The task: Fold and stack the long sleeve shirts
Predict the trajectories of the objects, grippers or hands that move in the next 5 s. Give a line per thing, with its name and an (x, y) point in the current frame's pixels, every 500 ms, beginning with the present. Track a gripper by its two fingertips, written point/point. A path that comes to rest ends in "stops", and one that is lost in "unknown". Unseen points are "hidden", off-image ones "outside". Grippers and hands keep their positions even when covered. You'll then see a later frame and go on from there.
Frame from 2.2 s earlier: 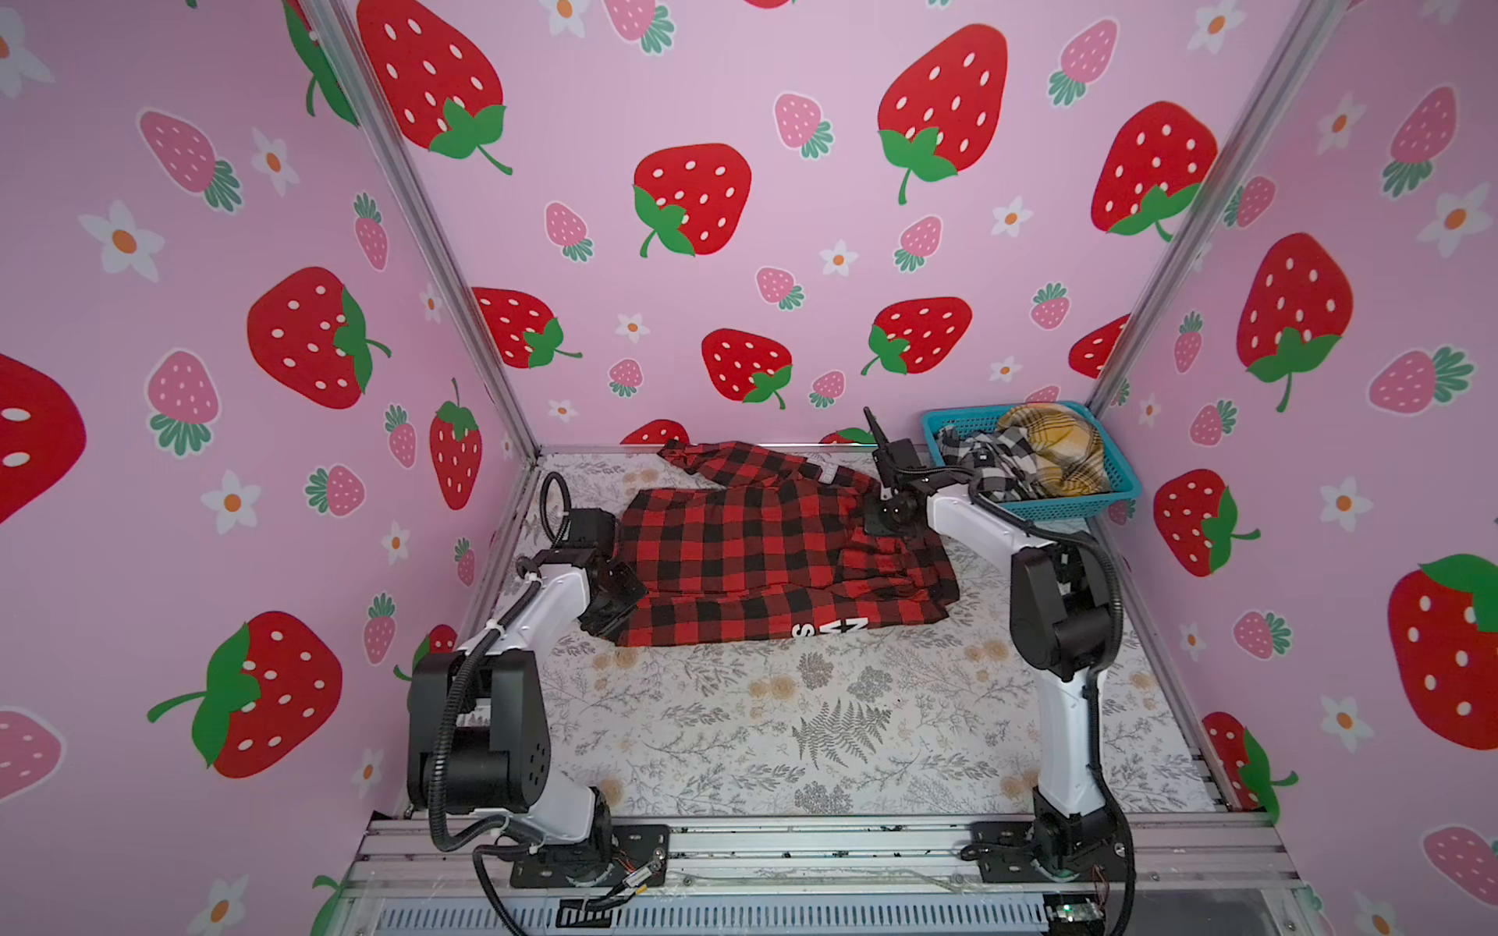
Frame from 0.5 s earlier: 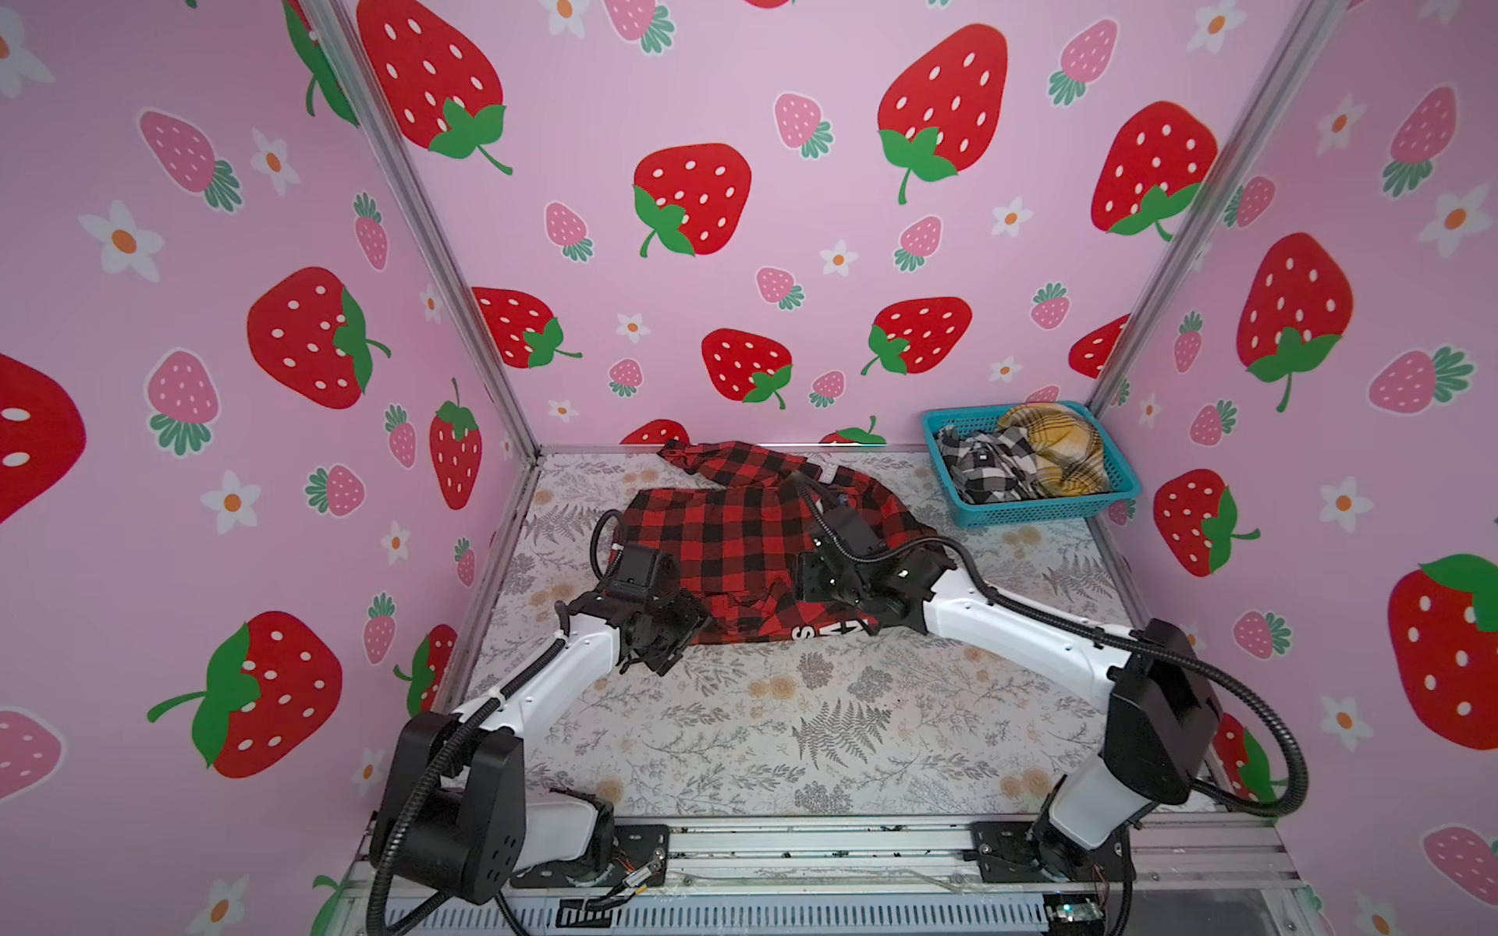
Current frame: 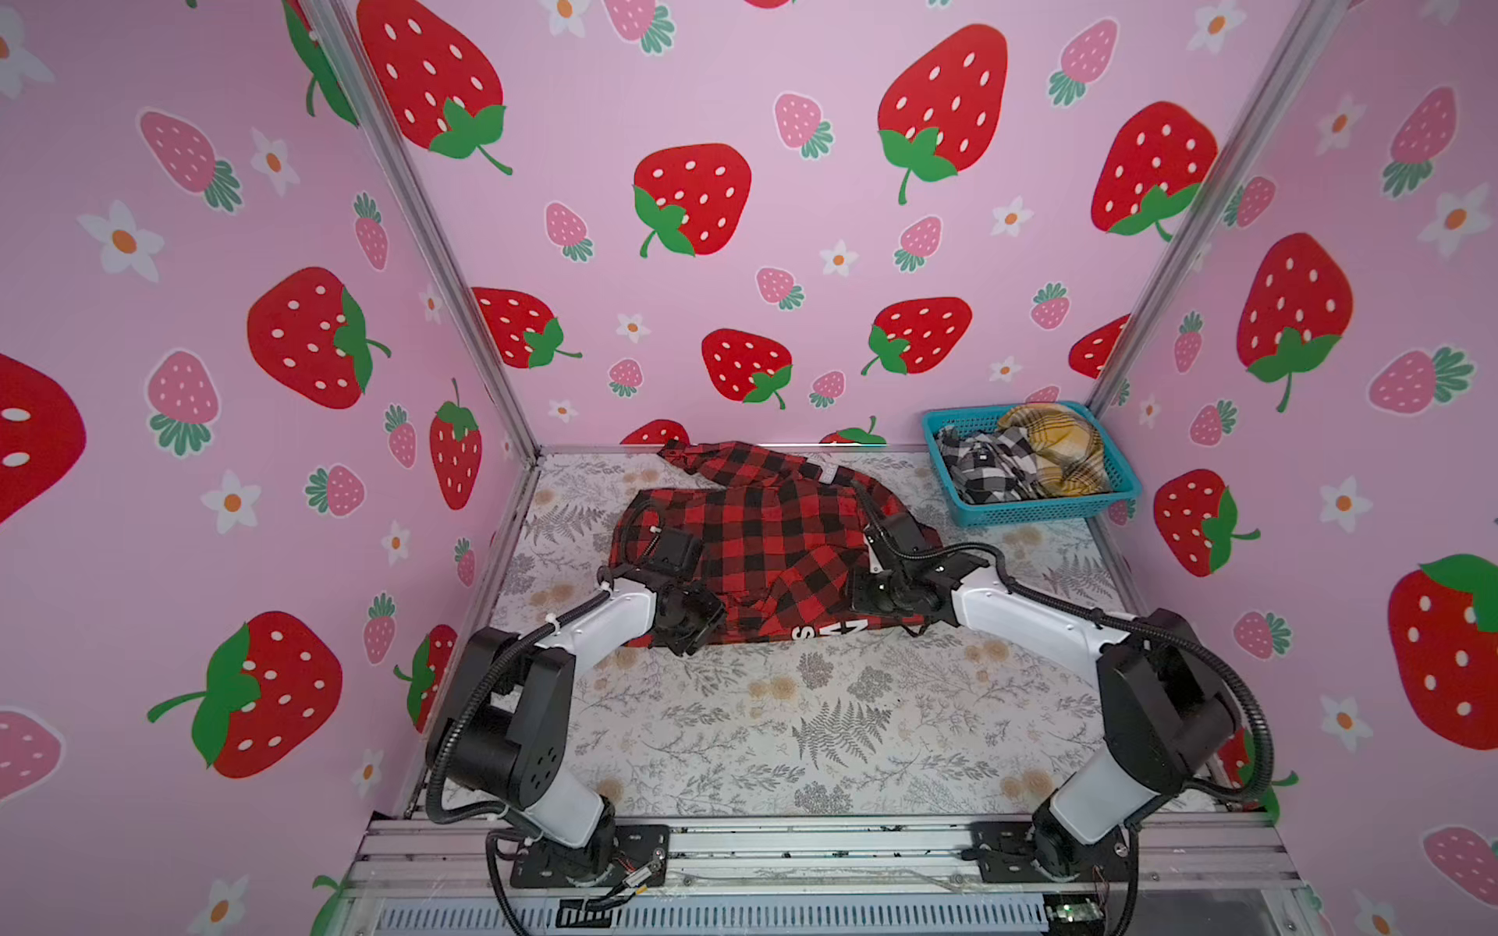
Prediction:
red and black plaid shirt: (772, 555) (770, 555) (768, 555) (768, 555) (767, 555) (764, 555) (763, 555) (763, 555) (762, 559) (759, 583) (761, 597)
robot's left gripper: (707, 639)/(723, 620) (722, 602)/(722, 601) (639, 558)/(640, 557) (640, 572)/(641, 571) (637, 563)/(638, 563) (625, 589)/(626, 588) (625, 602)/(626, 602) (613, 624)/(629, 615) (637, 596)/(647, 588) (644, 639)/(644, 639) (624, 690)/(636, 678)
robot's right gripper: (842, 593)/(864, 596) (844, 601)/(876, 608) (833, 564)/(868, 584) (852, 594)/(889, 619) (867, 596)/(897, 620) (880, 590)/(883, 593) (877, 603)/(877, 603) (866, 605)/(883, 619) (880, 578)/(894, 582) (862, 617)/(876, 618) (868, 687)/(887, 685)

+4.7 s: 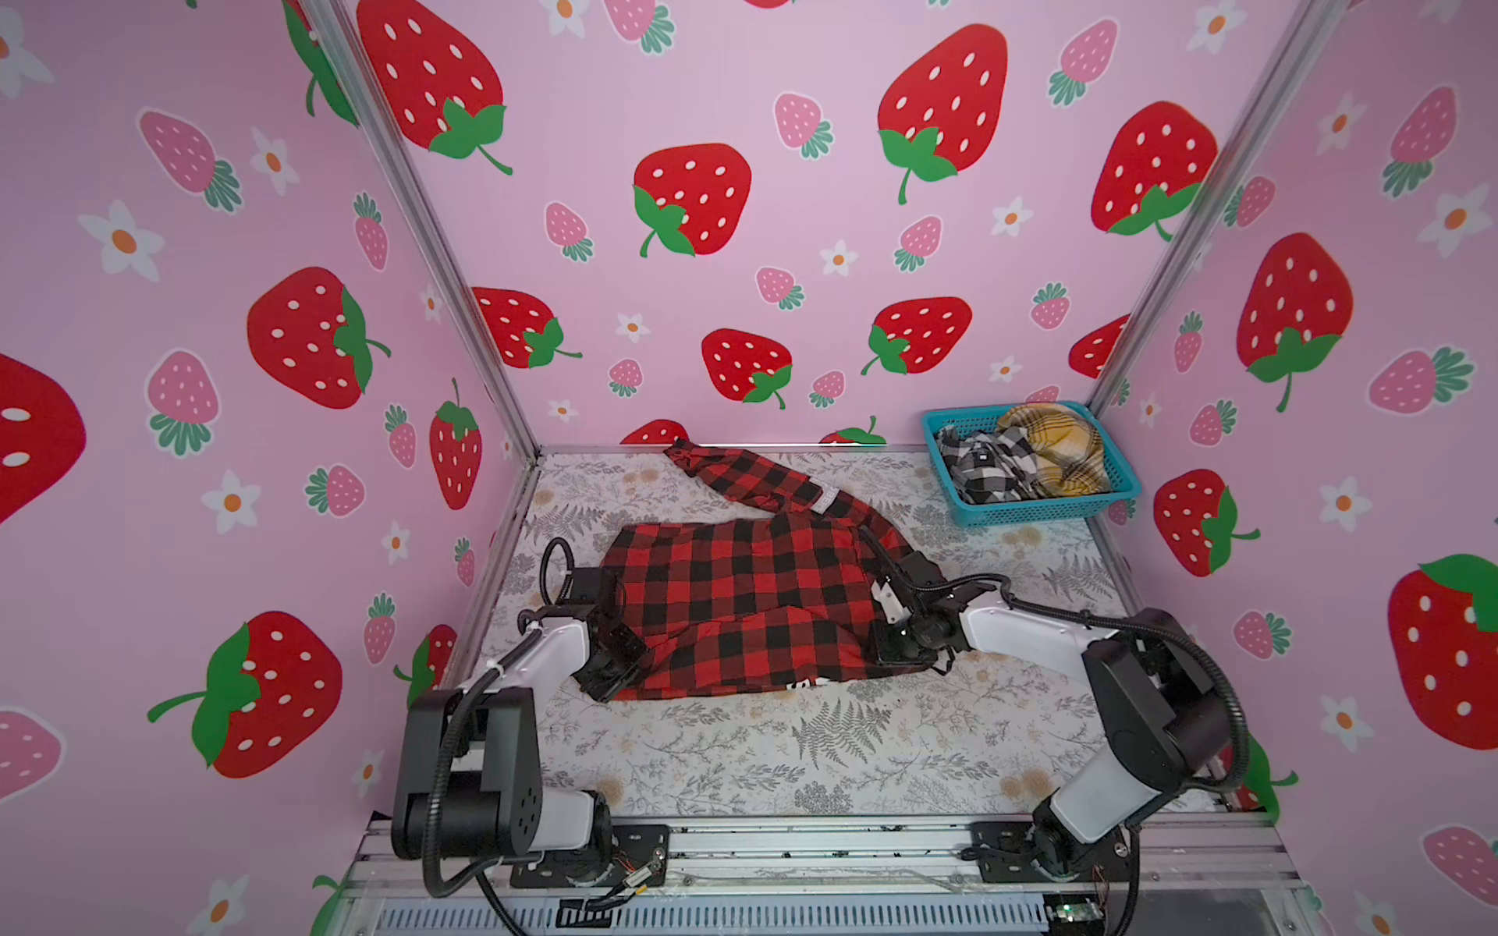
red and black plaid shirt: (758, 592) (763, 600) (768, 608) (772, 615) (772, 615) (772, 615) (774, 614) (775, 627) (775, 641) stops
robot's left gripper: (632, 676)/(632, 675) (611, 610)/(637, 586) (612, 539)/(638, 519) (638, 550)/(644, 545) (630, 539)/(631, 539) (628, 554)/(628, 554) (620, 556)/(620, 556) (608, 561)/(608, 561) (614, 651)/(614, 650) (579, 615)/(598, 593) (623, 630)/(624, 630)
robot's right gripper: (865, 656)/(881, 656) (853, 615)/(886, 612) (854, 566)/(884, 567) (863, 565)/(896, 568) (857, 524)/(889, 525) (872, 532)/(884, 531) (892, 522)/(892, 522) (905, 549)/(906, 549) (910, 614)/(911, 614) (863, 540)/(905, 539) (808, 491)/(838, 490)

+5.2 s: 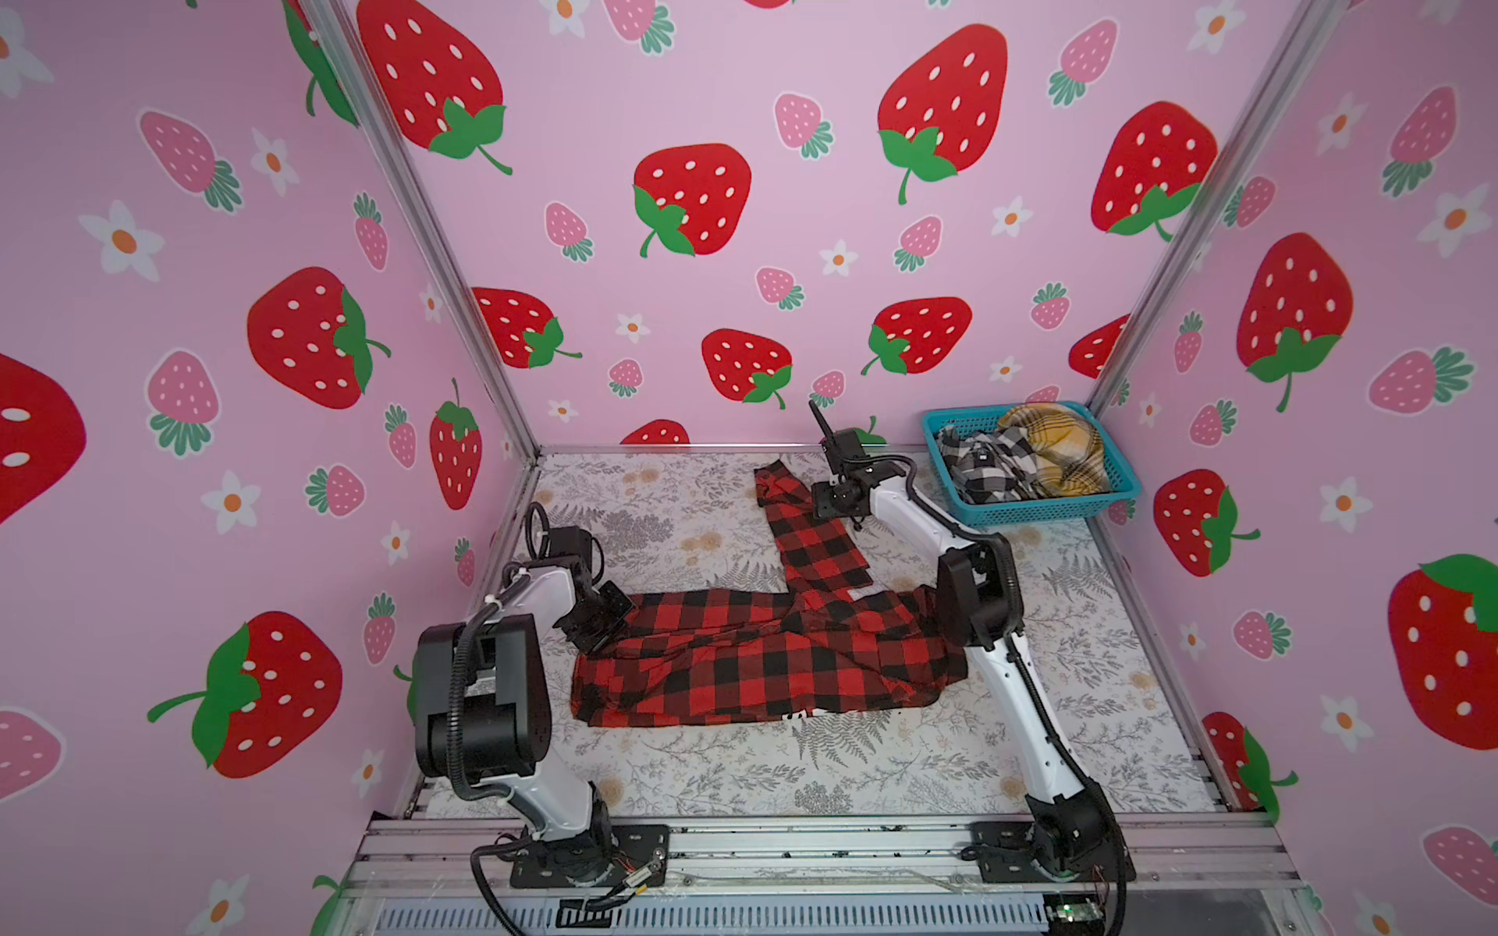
robot's left gripper: (626, 633)/(626, 632) (627, 634)/(627, 634) (625, 635)/(625, 635) (634, 603)/(643, 595) (690, 586)/(716, 577) (805, 553)/(831, 559) (795, 568)/(813, 575) (801, 564)/(801, 564) (694, 499)/(695, 499) (669, 581)/(669, 580) (659, 592)/(659, 592)
robot's right gripper: (814, 504)/(844, 503) (817, 505)/(827, 504) (818, 512)/(819, 512) (794, 530)/(795, 530) (776, 644)/(798, 639) (880, 563)/(892, 567) (892, 589)/(902, 593) (894, 581)/(909, 587) (886, 569)/(917, 592) (890, 585)/(916, 611) (900, 605)/(924, 631)

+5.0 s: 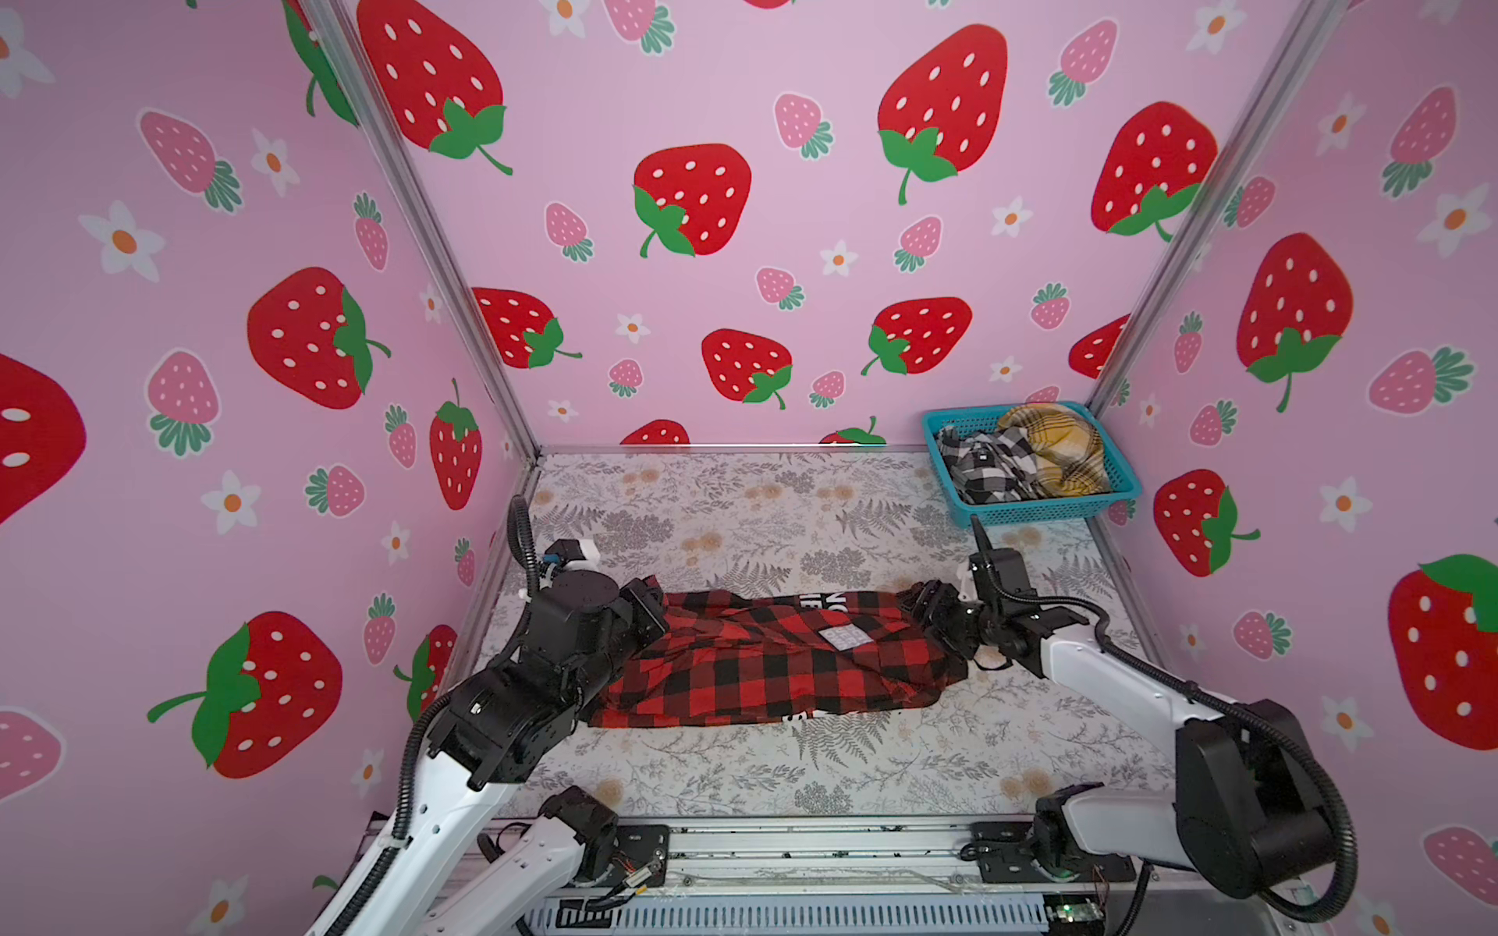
robot's left gripper: (659, 592)/(659, 592) (650, 613)/(651, 613) (638, 655)/(639, 655) (628, 626)/(628, 626) (627, 620)/(627, 620) (616, 608)/(616, 608) (617, 634)/(618, 634) (601, 621)/(626, 600) (648, 617)/(648, 617) (669, 646)/(670, 645) (683, 623)/(694, 616)
robot's right gripper: (900, 605)/(924, 631) (903, 628)/(910, 635) (911, 640)/(912, 641) (889, 610)/(910, 629) (885, 611)/(901, 624) (883, 609)/(902, 624) (880, 601)/(903, 618) (876, 596)/(912, 607) (852, 666)/(859, 668) (840, 537)/(856, 541) (841, 591)/(874, 592)

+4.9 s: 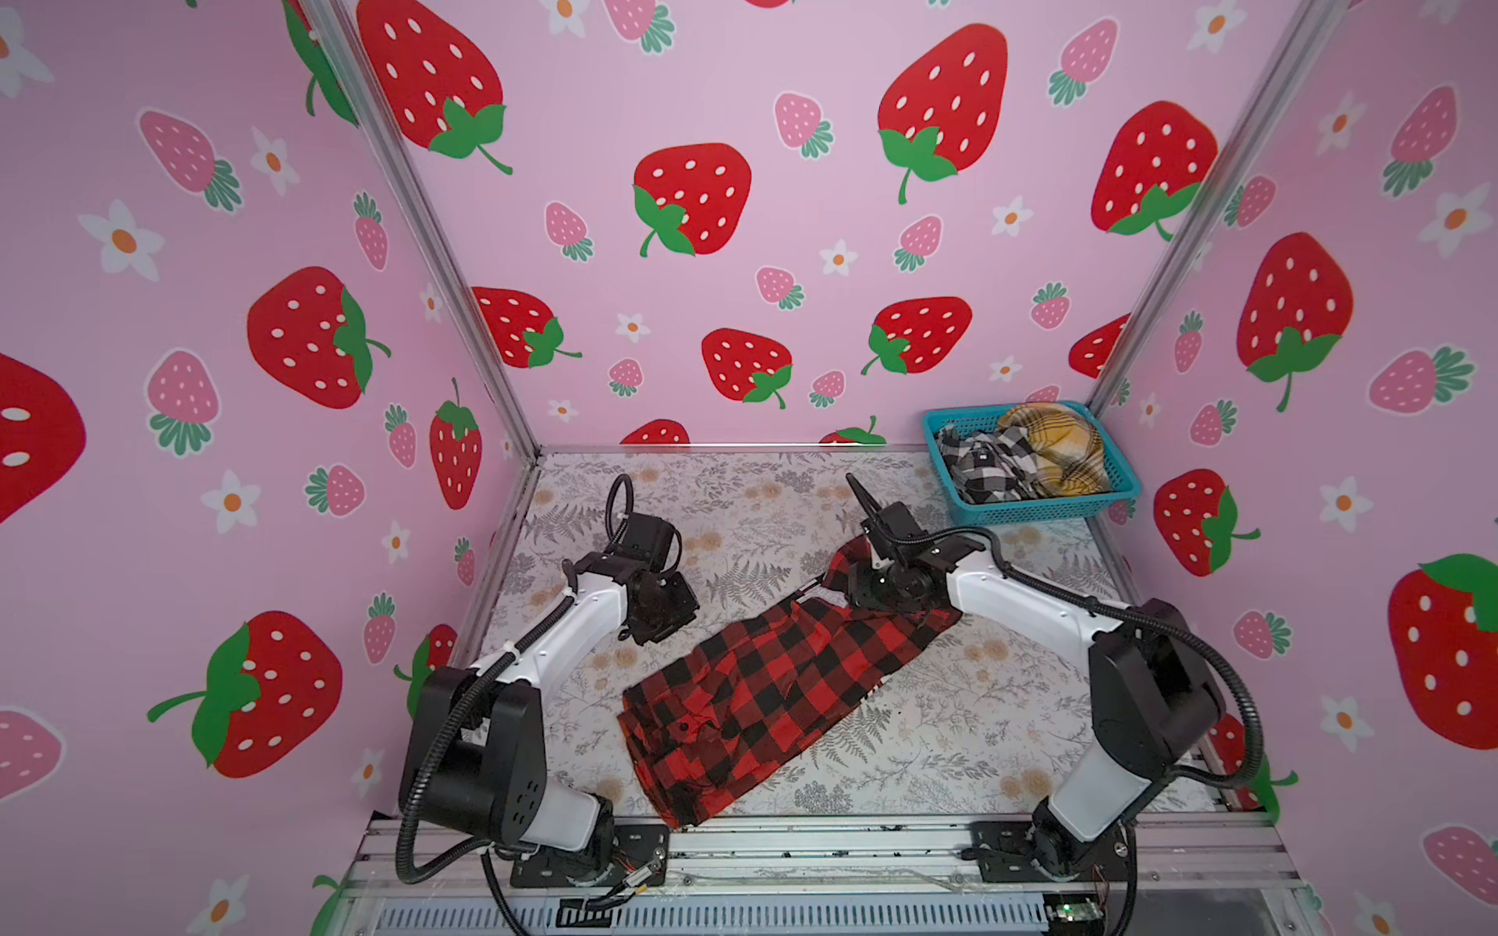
red and black plaid shirt: (775, 683) (776, 683) (777, 683) (776, 683) (767, 681) (769, 657) (777, 643) (784, 629) stops
robot's left gripper: (678, 627)/(692, 618) (698, 689)/(701, 686) (704, 697)/(704, 697) (701, 696)/(706, 692) (699, 672)/(706, 667) (707, 670)/(712, 666) (721, 665)/(731, 657) (704, 696)/(723, 681) (706, 753)/(726, 732) (731, 742)/(748, 723) (732, 727)/(752, 708)
robot's right gripper: (848, 593)/(877, 596) (817, 528)/(850, 524) (869, 560)/(876, 559) (867, 558)/(906, 557) (898, 647)/(931, 650) (835, 544)/(852, 546) (842, 530)/(874, 529) (854, 676)/(887, 675) (855, 712)/(883, 718) (844, 717)/(867, 725) (857, 718)/(877, 724)

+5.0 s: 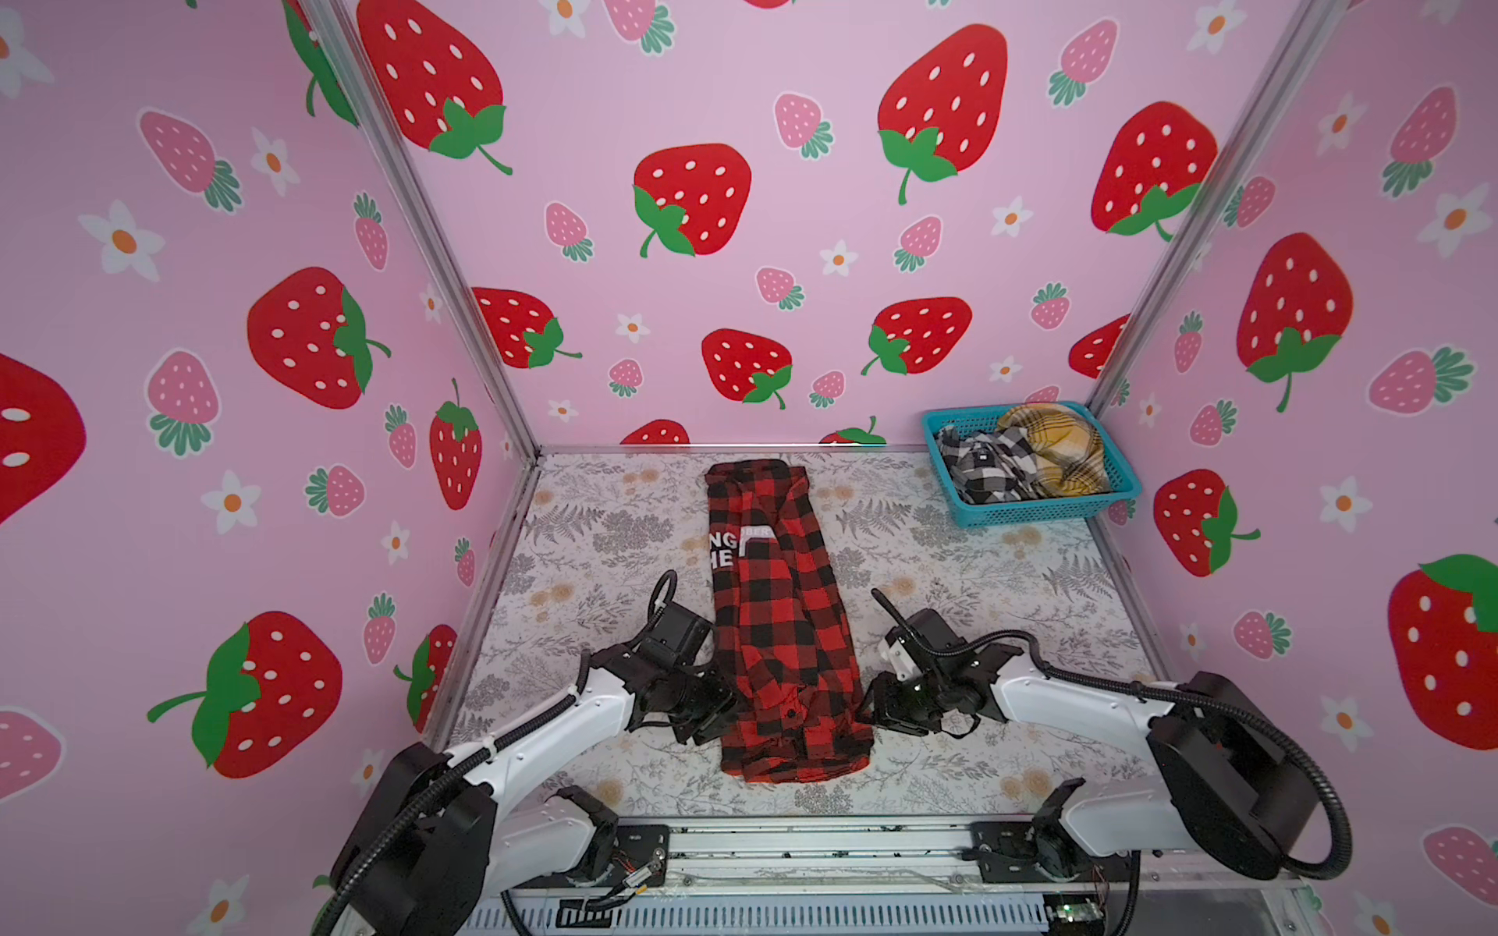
robot's left gripper: (732, 727)/(752, 708) (750, 731)/(768, 715) (768, 716)/(769, 715) (748, 728)/(749, 727) (734, 758)/(751, 744) (724, 622)/(728, 617) (765, 578)/(765, 578) (741, 573)/(756, 559) (693, 733)/(722, 701) (718, 747)/(746, 721) (733, 756)/(754, 737)
robot's right gripper: (857, 718)/(877, 724) (862, 720)/(879, 725) (864, 721)/(878, 725) (867, 721)/(880, 725) (866, 720)/(881, 724) (871, 702)/(888, 706) (872, 696)/(886, 699) (865, 684)/(887, 688) (856, 706)/(888, 710) (853, 718)/(874, 724) (847, 725)/(864, 732)

